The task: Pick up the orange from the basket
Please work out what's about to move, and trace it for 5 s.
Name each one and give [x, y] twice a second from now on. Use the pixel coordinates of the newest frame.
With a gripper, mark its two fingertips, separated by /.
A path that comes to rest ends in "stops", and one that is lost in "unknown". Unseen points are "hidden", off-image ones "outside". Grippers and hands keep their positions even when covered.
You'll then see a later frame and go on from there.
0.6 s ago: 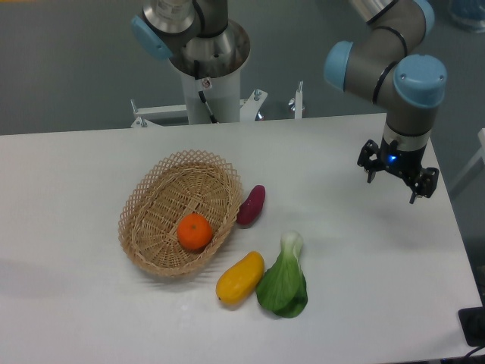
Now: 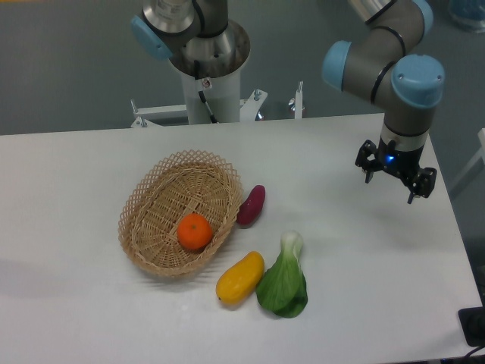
orange: [195, 232] [195, 232] [195, 232] [195, 232] [195, 232] [195, 232] [195, 232] [194, 232] [192, 233] [207, 234] [264, 225]
gripper: [413, 199]/[373, 180] [388, 208]/[348, 190] [354, 219]/[314, 201] [302, 224]/[262, 209] [253, 228]/[214, 215] [216, 226]/[178, 213] [214, 230]/[177, 217] [213, 234]/[177, 221] [205, 234]/[183, 227] [215, 233]/[192, 227] [262, 234]/[237, 229]

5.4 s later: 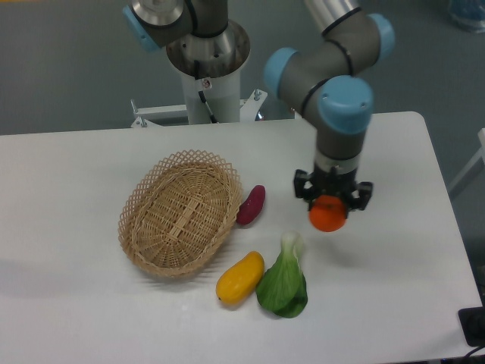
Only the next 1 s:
orange: [328, 213] [360, 212] [388, 211]
gripper: [335, 216]/[309, 211] [375, 214]/[349, 207] [403, 216]/[376, 207]

